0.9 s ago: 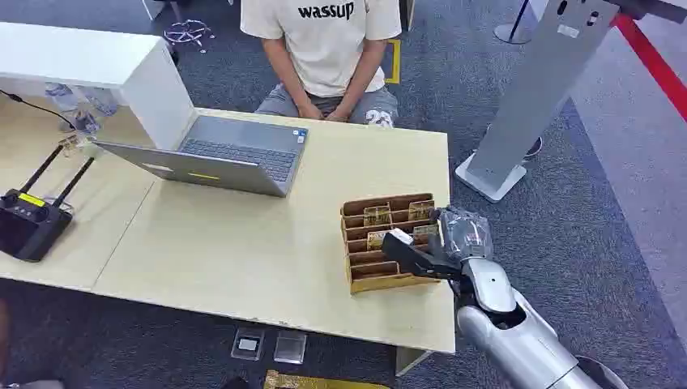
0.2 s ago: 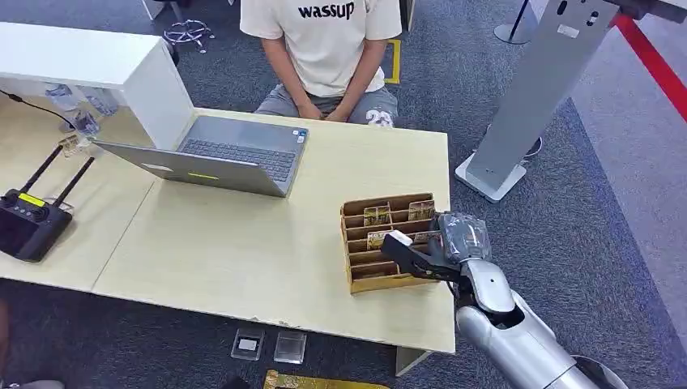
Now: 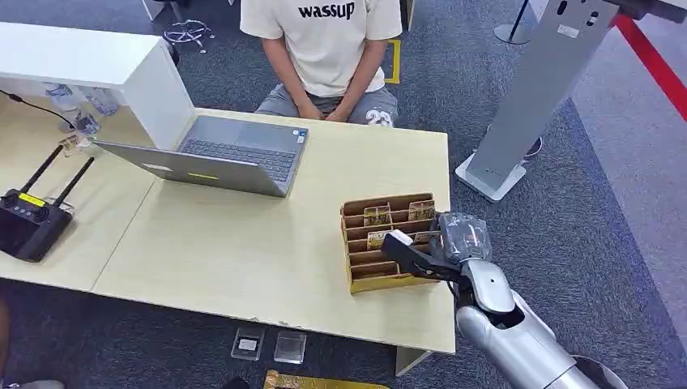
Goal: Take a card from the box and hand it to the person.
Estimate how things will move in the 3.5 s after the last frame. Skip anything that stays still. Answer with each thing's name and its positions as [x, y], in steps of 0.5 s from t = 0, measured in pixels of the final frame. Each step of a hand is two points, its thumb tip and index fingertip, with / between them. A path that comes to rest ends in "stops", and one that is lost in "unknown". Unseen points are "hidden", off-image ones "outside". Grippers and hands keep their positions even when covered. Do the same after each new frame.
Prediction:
gold printed card: [426, 236] [424, 235] [420, 234] [420, 234] [428, 210] [414, 184] [398, 167] [388, 169]
small stack of gold cards: hidden hidden hidden hidden [353, 118] [394, 144] [391, 150] [379, 156]
five-fingered robot hand: [434, 240]/[435, 225] [428, 236]/[430, 226] [425, 236]/[426, 229] [425, 236]/[426, 229] [436, 214]/[438, 206] [427, 190]/[429, 182] [410, 175]/[410, 166] [397, 184]/[397, 165]
human hand on the right: [326, 118]/[328, 125] [332, 119]/[334, 126] [331, 119]/[333, 126] [335, 119]/[337, 126] [361, 118]/[352, 125] [412, 141]/[401, 161] [412, 147]/[399, 172] [388, 157]/[394, 172]

